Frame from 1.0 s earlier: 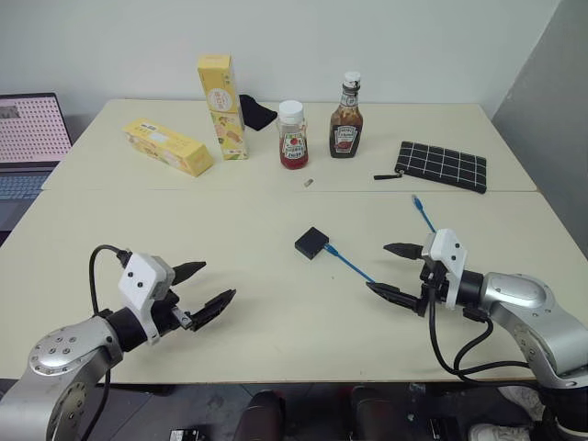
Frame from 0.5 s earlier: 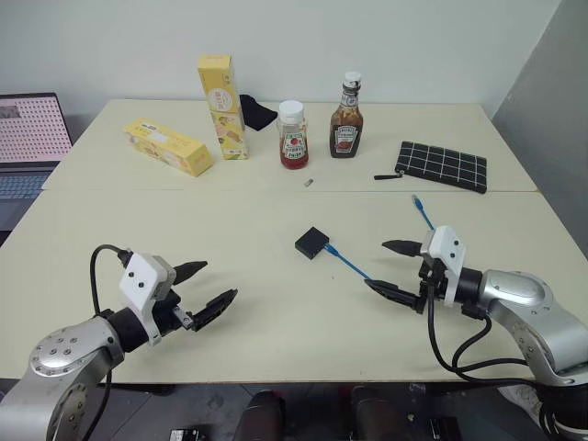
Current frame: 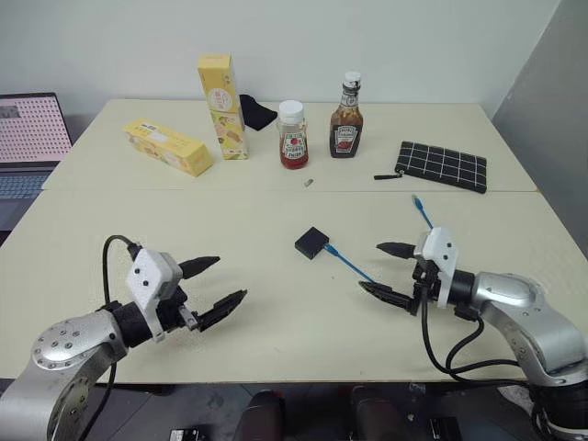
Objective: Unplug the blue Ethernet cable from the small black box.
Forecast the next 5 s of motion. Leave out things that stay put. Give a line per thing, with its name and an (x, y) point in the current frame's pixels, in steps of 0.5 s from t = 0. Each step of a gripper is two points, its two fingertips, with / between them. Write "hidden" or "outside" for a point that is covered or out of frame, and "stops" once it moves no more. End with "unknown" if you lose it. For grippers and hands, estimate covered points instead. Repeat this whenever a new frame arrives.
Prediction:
small black box: (311, 243) (311, 243) (311, 243) (291, 248) (266, 254) (251, 254) (253, 255) (260, 261) (280, 270) stops
blue Ethernet cable: (406, 260) (406, 260) (406, 260) (394, 253) (380, 245) (369, 242) (370, 243) (373, 246) (384, 251) stops
left gripper: (220, 258)/(247, 291) (227, 259)/(248, 295) (228, 259)/(248, 295) (236, 255)/(253, 284) (248, 249)/(260, 273) (252, 245)/(265, 265) (260, 255)/(266, 263) (266, 261)/(272, 269) (284, 270)/(289, 279) stops
right gripper: (376, 246)/(358, 282) (346, 241)/(322, 266) (332, 243)/(322, 255) (311, 243)/(309, 250) (288, 240)/(289, 249) (275, 237)/(278, 247) (277, 237)/(280, 249) (289, 233)/(289, 255) (310, 228)/(306, 255) (305, 243)/(300, 268) (300, 257)/(298, 275)

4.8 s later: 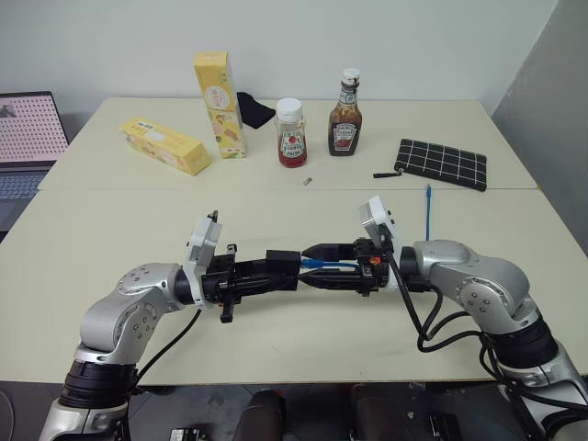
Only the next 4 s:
small black box: (283, 270) (281, 274) (281, 277) (263, 265) (243, 247) (185, 235) (146, 244) (142, 252) (145, 252)
blue Ethernet cable: (387, 250) (386, 251) (387, 251) (416, 242) (428, 240) stops
left gripper: (287, 271)/(292, 280) (285, 275)/(291, 284) (285, 277)/(290, 287) (268, 265)/(275, 272) (248, 246)/(254, 252) (187, 233)/(195, 237) (142, 238)/(163, 237) (132, 257)/(168, 255) (134, 265)/(175, 275)
right gripper: (300, 253)/(298, 277) (300, 262)/(298, 273) (301, 266)/(300, 274) (345, 239)/(343, 244) (364, 221)/(354, 237) (320, 217)/(308, 247) (287, 225)/(280, 259) (287, 234)/(280, 269) (329, 236)/(321, 268)

